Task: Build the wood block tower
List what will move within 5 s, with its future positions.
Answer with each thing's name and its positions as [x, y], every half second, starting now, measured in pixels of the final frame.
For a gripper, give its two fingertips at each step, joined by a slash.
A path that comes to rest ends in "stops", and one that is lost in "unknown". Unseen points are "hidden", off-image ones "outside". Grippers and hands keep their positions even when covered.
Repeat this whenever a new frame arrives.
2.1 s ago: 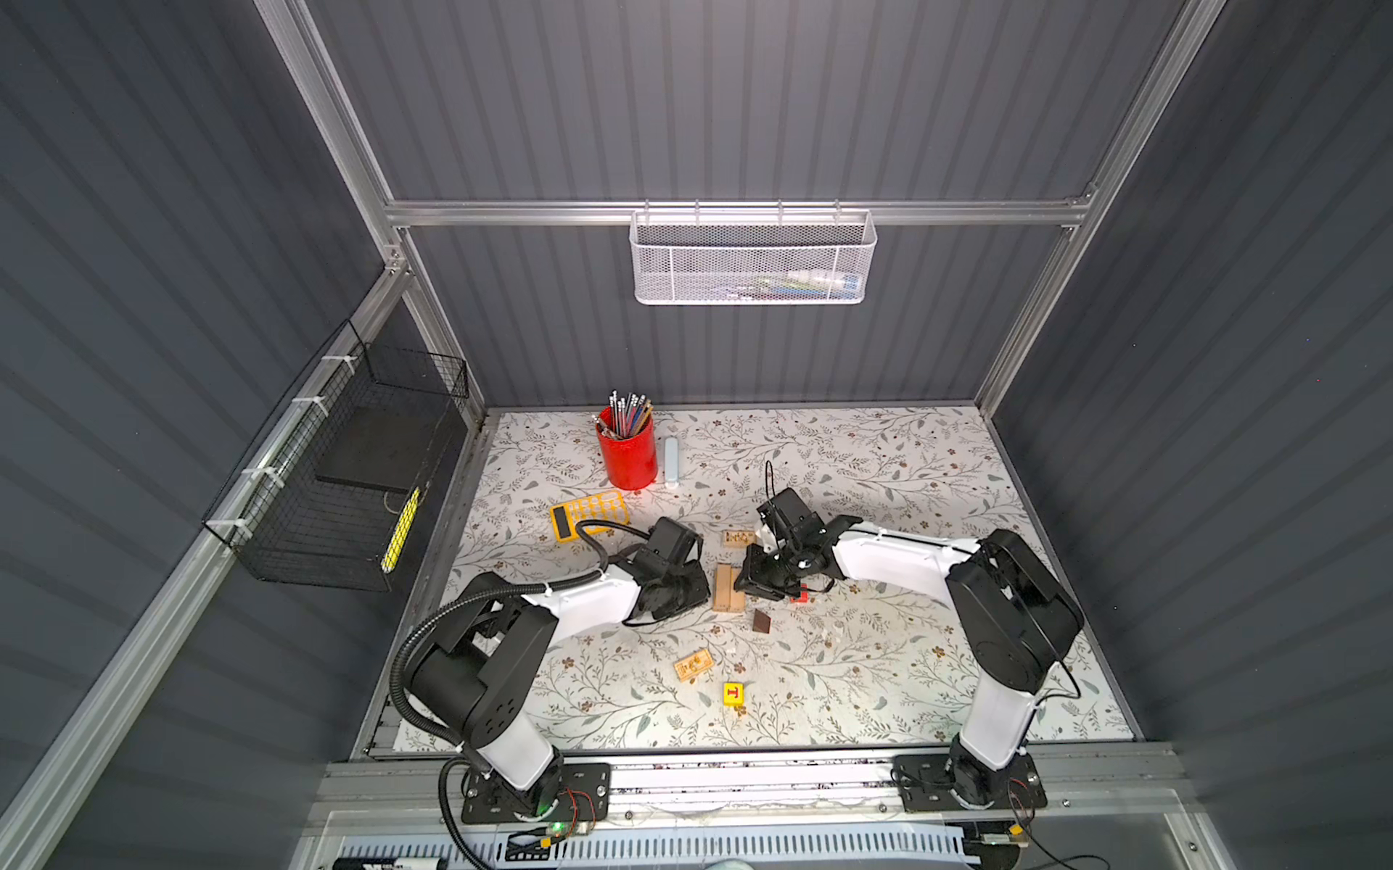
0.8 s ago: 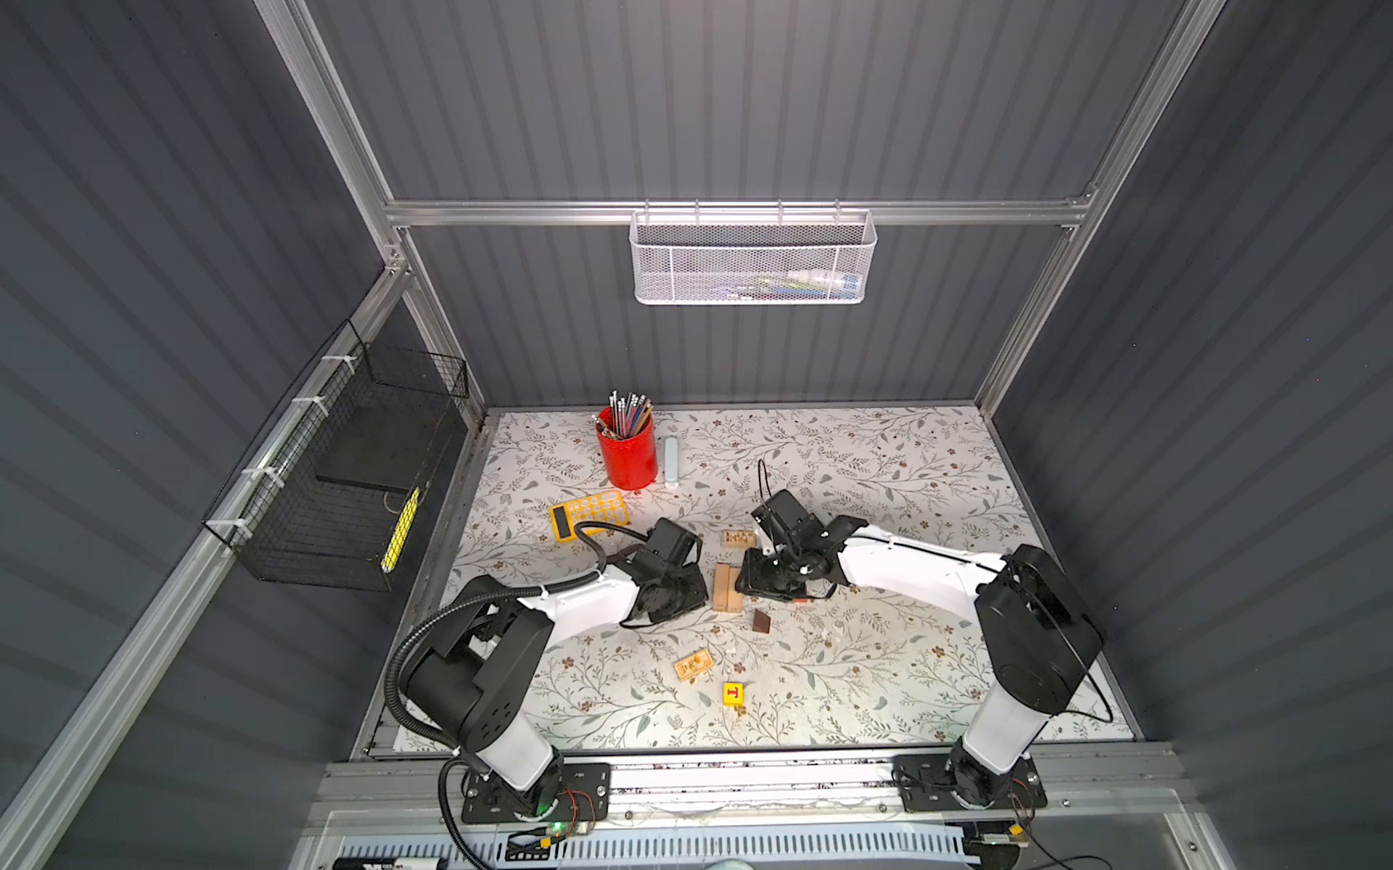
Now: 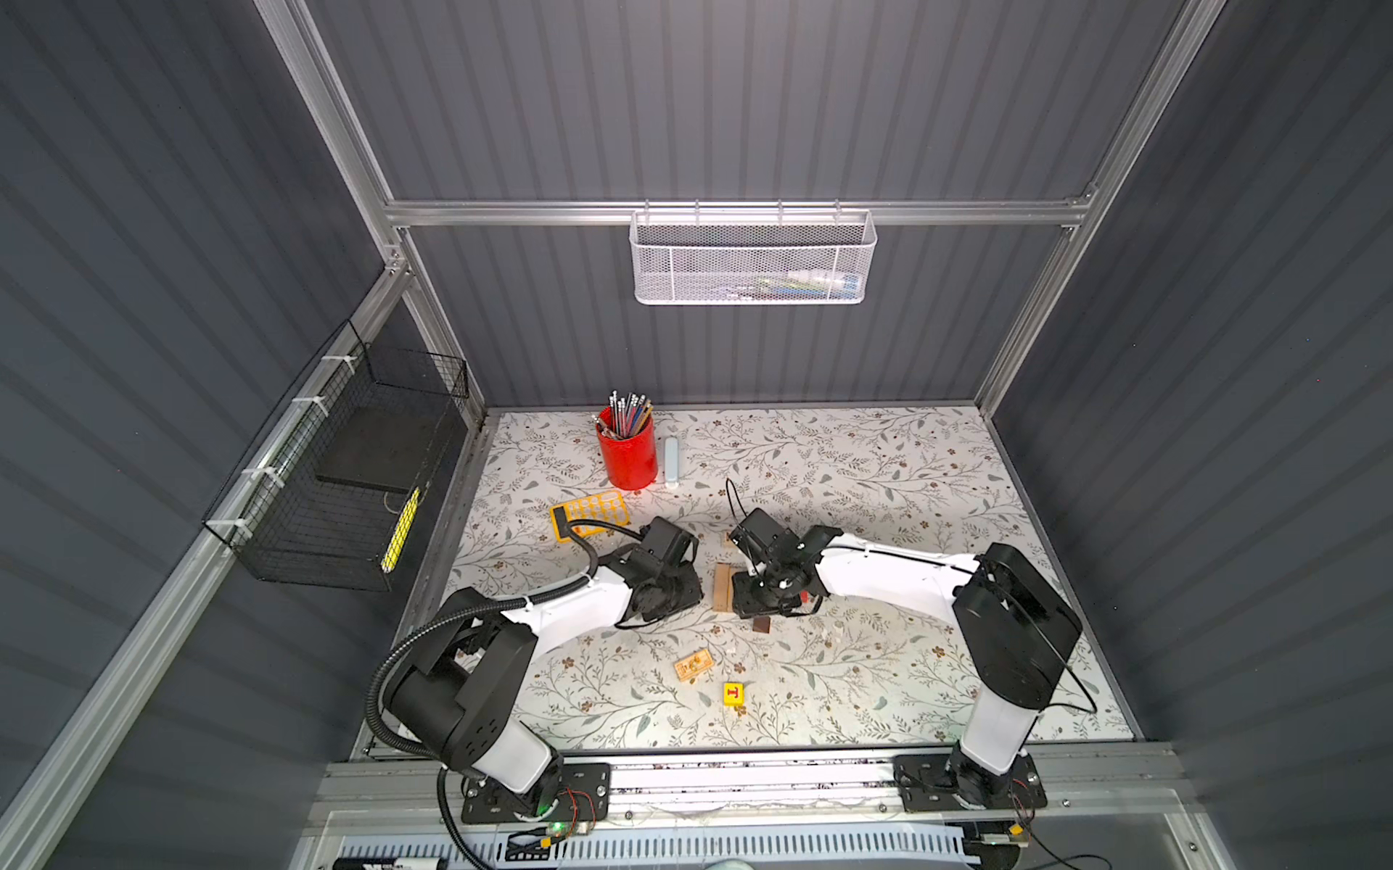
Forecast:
robot's left gripper: [684, 598]/[697, 592] [683, 599]/[696, 594] [682, 599]/[697, 593] [680, 601]/[695, 595] [672, 595]/[696, 586] [652, 562]/[696, 551] [635, 559]/[687, 548] stops
robot's right gripper: [734, 609]/[755, 606] [732, 611]/[752, 606] [733, 613]/[752, 608] [733, 612]/[751, 606] [728, 589]/[749, 582] [742, 546]/[773, 535] [735, 556]/[765, 539] [736, 549]/[766, 533] [732, 541]/[755, 527] stops

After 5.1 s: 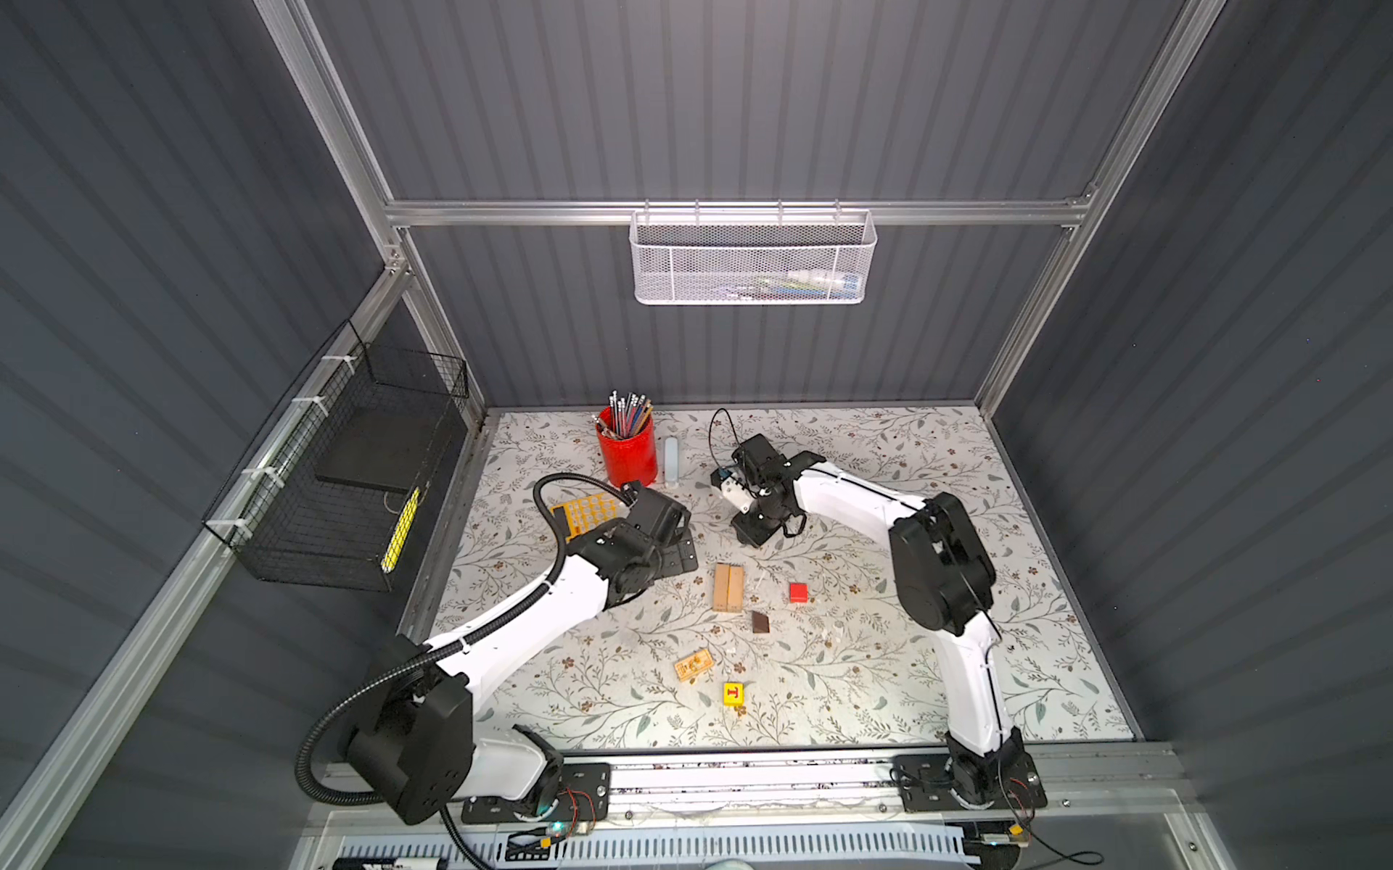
robot's left gripper: [631, 559]/[686, 547] [619, 571]/[674, 556] [610, 580]/[666, 564] [611, 580]/[666, 564] [611, 581]/[666, 565] [609, 580]/[664, 565] [607, 581]/[663, 566] [606, 581]/[662, 566] [599, 580]/[655, 564] [577, 592]/[634, 570] [546, 615]/[605, 587]
robot's right gripper: [740, 540]/[749, 531] [733, 564]/[736, 551] [729, 580]/[730, 566] [726, 579]/[728, 566] [727, 581]/[728, 567] [726, 580]/[727, 566] [725, 582]/[726, 568] [725, 588]/[726, 566] [716, 561]/[730, 527] [725, 576]/[767, 545] [689, 657]/[737, 626]

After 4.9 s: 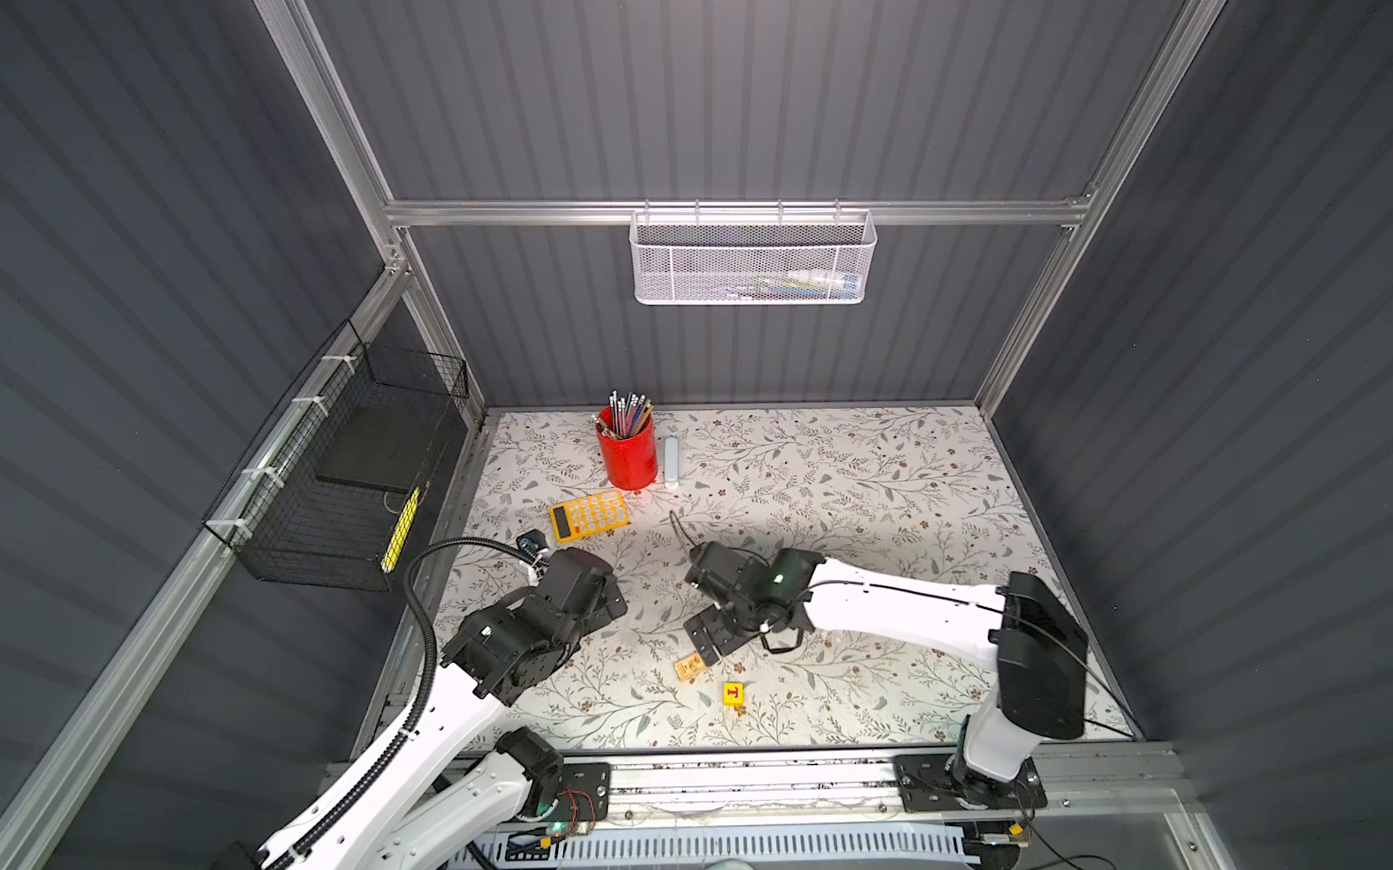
printed wood block: [694, 666] hidden hidden hidden hidden hidden hidden hidden [729, 596] stops
robot's left gripper: [550, 612]/[609, 584] [524, 624]/[585, 591] [506, 636]/[569, 601] [505, 637]/[567, 601] [508, 636]/[569, 600] [509, 636]/[571, 600] [515, 628]/[576, 594] [532, 609]/[593, 580] [542, 600]/[602, 574] stops
robot's right gripper: [697, 642]/[745, 612] [667, 674]/[717, 645] [671, 680]/[719, 655] [679, 680]/[719, 658] [683, 677]/[718, 656] [684, 674]/[717, 653] [689, 656]/[721, 640] [710, 598]/[745, 598] stops

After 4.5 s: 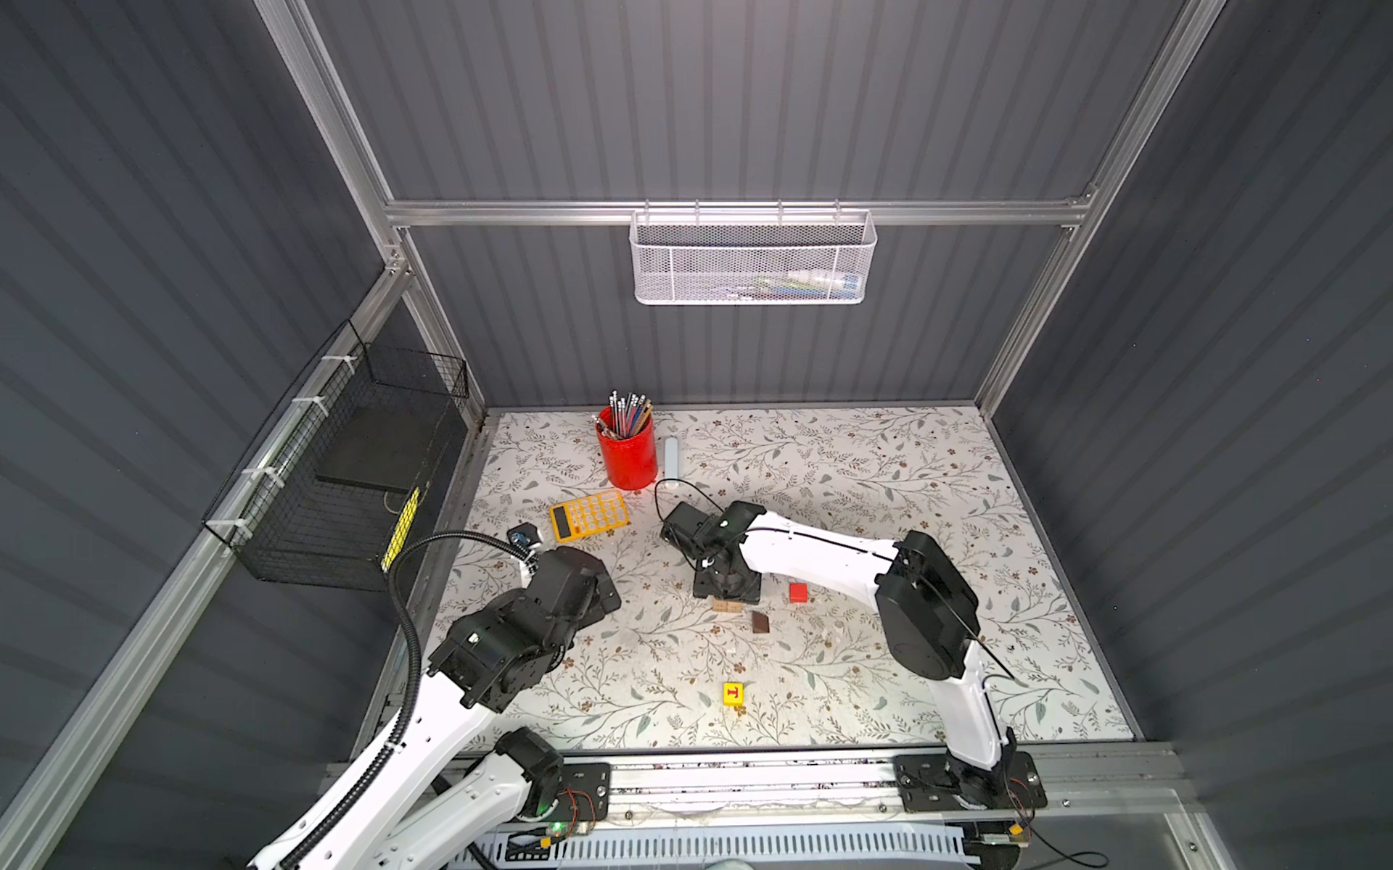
robot's left gripper: [542, 601]/[602, 574] [540, 601]/[601, 574] [540, 601]/[600, 573] [538, 601]/[599, 573] [536, 601]/[597, 573] [535, 603]/[596, 575] [535, 604]/[596, 576] [544, 607]/[605, 582] [584, 603]/[640, 583] [608, 599]/[664, 583] [608, 596]/[665, 579]
robot's right gripper: [711, 589]/[744, 593] [711, 590]/[744, 594] [710, 592]/[747, 596] [709, 590]/[745, 593] [710, 590]/[746, 593] [711, 588]/[748, 591] [708, 585]/[751, 587] [739, 579]/[789, 576] [783, 592]/[826, 592] [785, 598]/[819, 599] [785, 595]/[810, 596]

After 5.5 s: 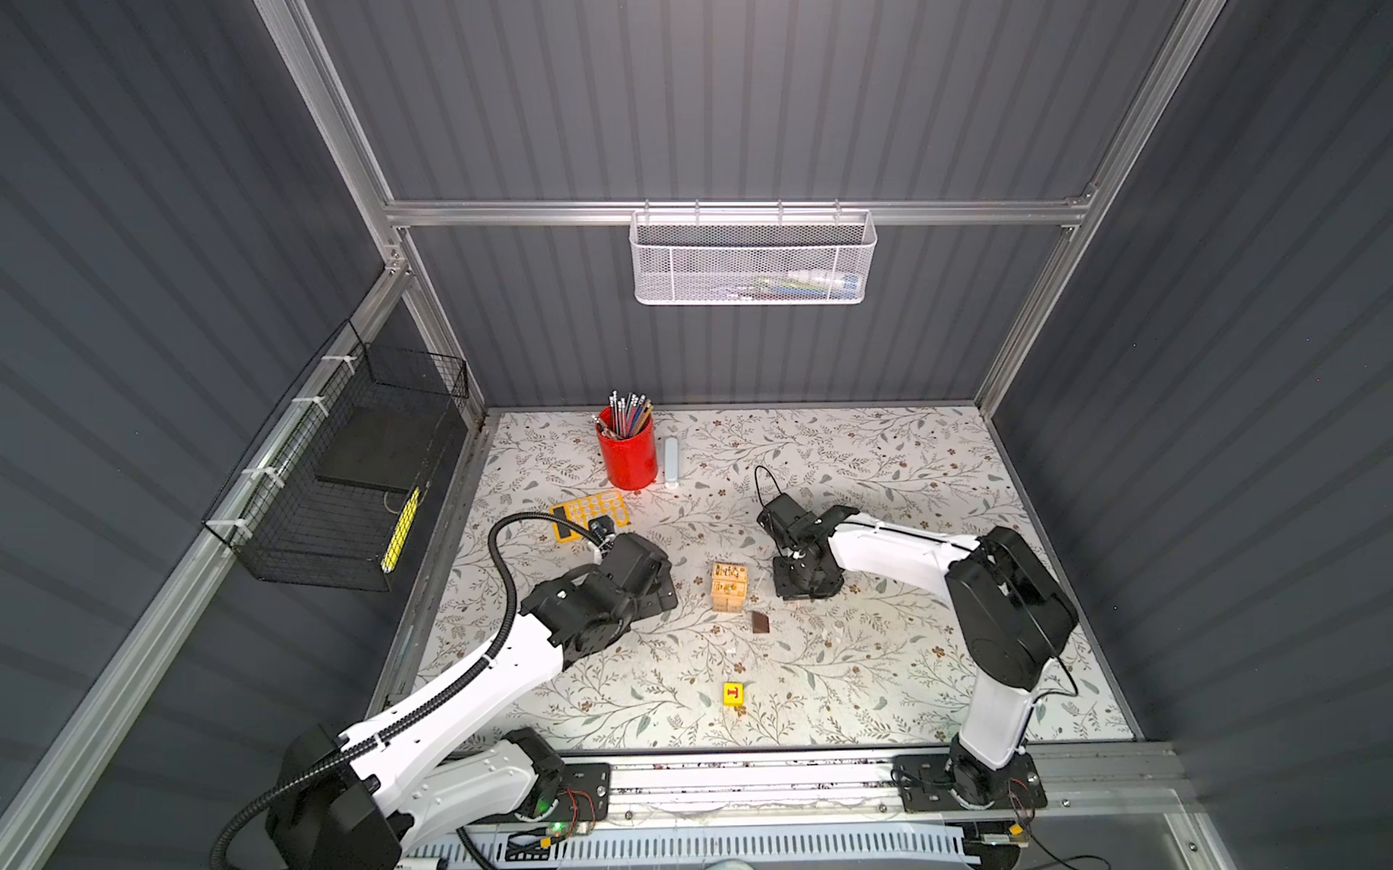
robot's left gripper: [607, 596]/[664, 579] [595, 596]/[653, 577] [579, 606]/[638, 586] [573, 606]/[633, 586] [574, 607]/[633, 587] [574, 607]/[633, 587] [575, 608]/[634, 588] [576, 607]/[635, 586] [574, 615]/[634, 595] [564, 626]/[624, 604] [563, 626]/[623, 603]
robot's right gripper: [789, 591]/[806, 590] [769, 576]/[781, 567] [727, 581]/[733, 567] [728, 586]/[731, 571] [725, 586]/[728, 571] [726, 586]/[729, 569] [724, 590]/[729, 567] [729, 569]/[744, 536] [741, 646]/[763, 611] [730, 707]/[746, 667] [733, 706]/[741, 679]

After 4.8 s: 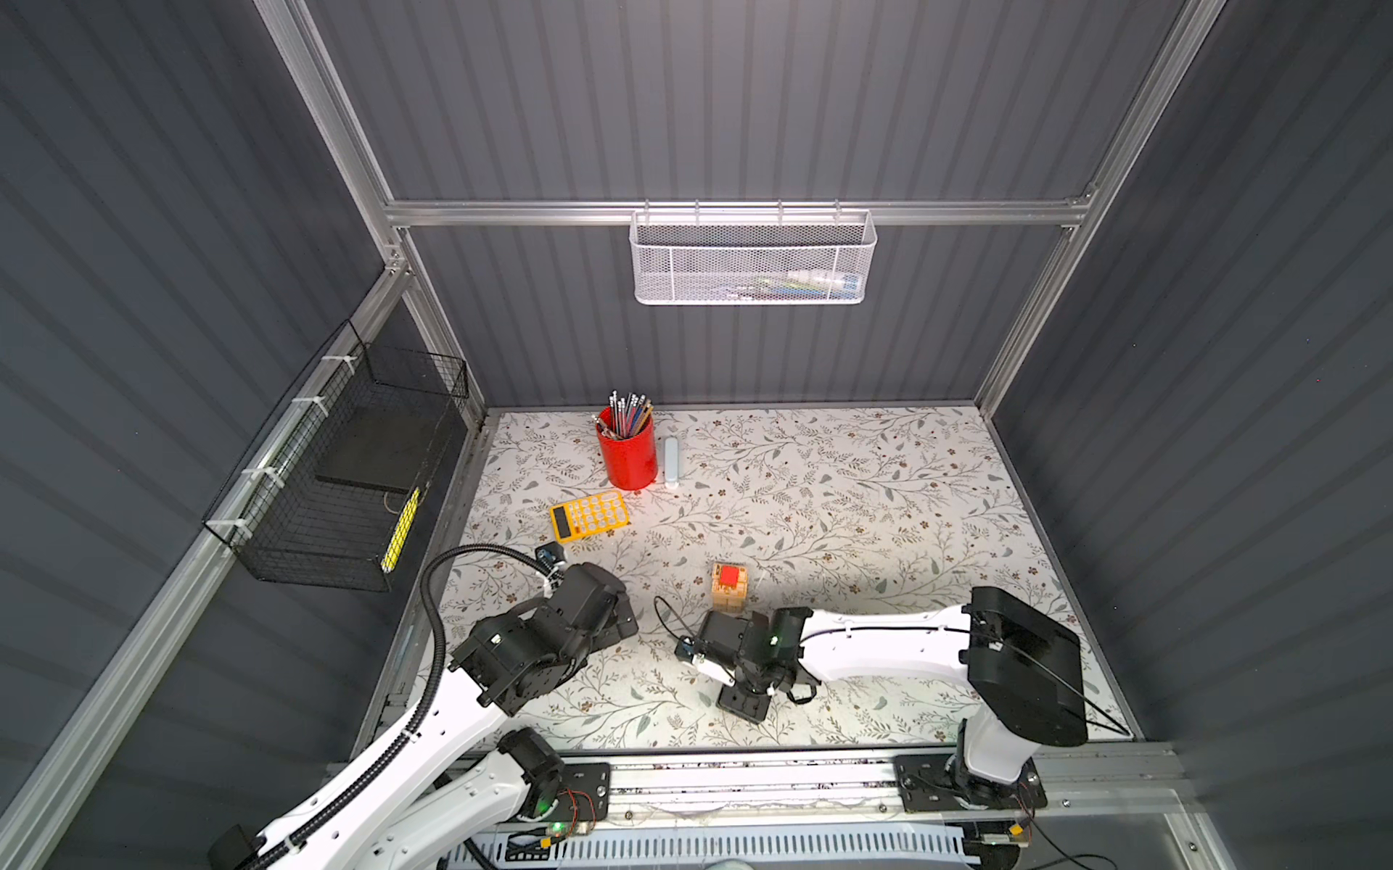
robot's right gripper: [731, 708]/[742, 674] [729, 704]/[736, 681] [731, 702]/[738, 683] [734, 696]/[741, 680] [735, 621]/[742, 605] [721, 569]/[726, 554] [726, 575]/[729, 560] stops

